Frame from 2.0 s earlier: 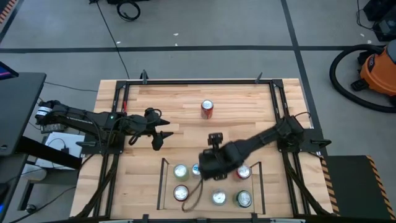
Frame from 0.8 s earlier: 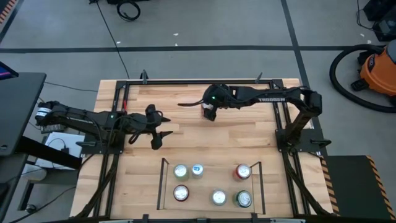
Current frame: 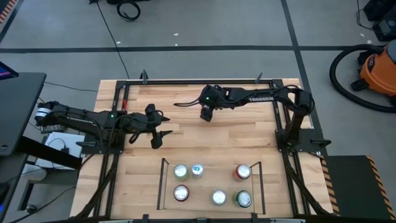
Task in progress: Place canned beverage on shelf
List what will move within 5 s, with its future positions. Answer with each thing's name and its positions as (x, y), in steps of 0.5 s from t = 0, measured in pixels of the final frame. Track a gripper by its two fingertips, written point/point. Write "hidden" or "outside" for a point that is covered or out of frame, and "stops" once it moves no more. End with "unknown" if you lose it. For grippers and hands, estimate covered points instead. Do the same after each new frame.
red soda can: hidden hidden (209, 122) (209, 122) (209, 121) hidden hidden hidden hidden (216, 178) hidden
robot's right gripper: (202, 110)/(207, 99) (206, 117)/(209, 106) (208, 124)/(209, 114) (207, 127)/(209, 112) (206, 127)/(208, 114) (209, 129)/(210, 117) (211, 148)/(210, 135) (216, 166)/(214, 151) (218, 171)/(216, 156) (216, 179)/(213, 163) (217, 186)/(214, 171)

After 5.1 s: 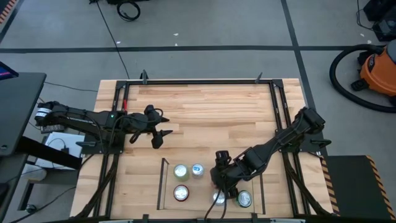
robot's left gripper: (169, 120)/(173, 131) (169, 120)/(173, 131) (169, 120)/(173, 131) (169, 121)/(173, 131) (175, 136)/(175, 149) (179, 162)/(177, 176) (184, 180)/(180, 195) (185, 189)/(179, 203) (181, 186)/(175, 199) (184, 189)/(176, 201) (187, 190)/(179, 201)
robot's right gripper: (217, 186)/(214, 171) (219, 189)/(215, 172) (218, 185)/(215, 167) (216, 184)/(213, 165) (218, 171)/(217, 153) (224, 159)/(225, 141) (224, 158)/(226, 140) (224, 160)/(227, 142) stops

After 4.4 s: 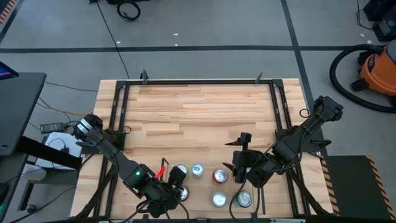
dark maroon soda can: (181, 193) (184, 190) (187, 188) (191, 185) hidden (191, 183) hidden hidden hidden hidden hidden
robot's left gripper: (184, 189)/(176, 201) (186, 189)/(178, 201) (190, 188)/(182, 200) (197, 181)/(191, 193) (204, 183)/(197, 195) (200, 178)/(195, 192) (196, 175)/(191, 187) (199, 177)/(194, 189) (196, 182)/(192, 196) (191, 177)/(189, 191) (191, 174)/(190, 190)
robot's right gripper: (223, 163)/(226, 145) (223, 163)/(225, 145) (223, 163)/(225, 145) (224, 163)/(226, 145) (230, 164)/(233, 146) (230, 165)/(233, 147) (229, 165)/(232, 147) (231, 164)/(233, 146) stops

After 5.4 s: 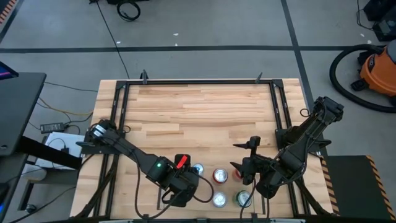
robot's left gripper: (191, 173)/(189, 190) (190, 174)/(189, 191) (192, 178)/(189, 194) (194, 181)/(192, 198) (194, 182)/(191, 199) (192, 179)/(189, 196) (191, 180)/(188, 198) (189, 173)/(188, 191) (192, 158)/(191, 173) (196, 138)/(194, 149) (203, 131)/(201, 141)
robot's right gripper: (231, 162)/(234, 145) (230, 163)/(233, 145) (230, 163)/(233, 145) (230, 163)/(233, 146) (230, 163)/(233, 146) (230, 163)/(233, 146) (230, 163)/(233, 146) (234, 163)/(236, 144) (241, 155)/(241, 136) (247, 142)/(247, 124) (253, 132)/(253, 116)

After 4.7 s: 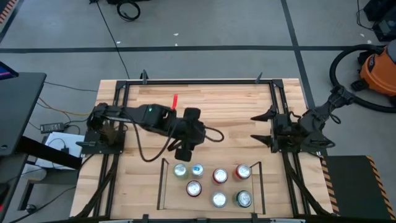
robot's left gripper: (201, 134)/(200, 144) (203, 139)/(200, 149) (184, 144)/(183, 154) (175, 120)/(176, 130) (169, 112)/(170, 121) (161, 109)/(162, 117) (160, 112)/(162, 119) (161, 114)/(162, 122) (161, 120)/(161, 127) stops
robot's right gripper: (250, 136)/(250, 119) (253, 133)/(252, 117) (259, 130)/(257, 113) (265, 124)/(264, 108) (265, 121)/(265, 104) (267, 116)/(268, 101) (260, 118)/(263, 104) (255, 118)/(258, 106) (253, 112)/(257, 103) stops

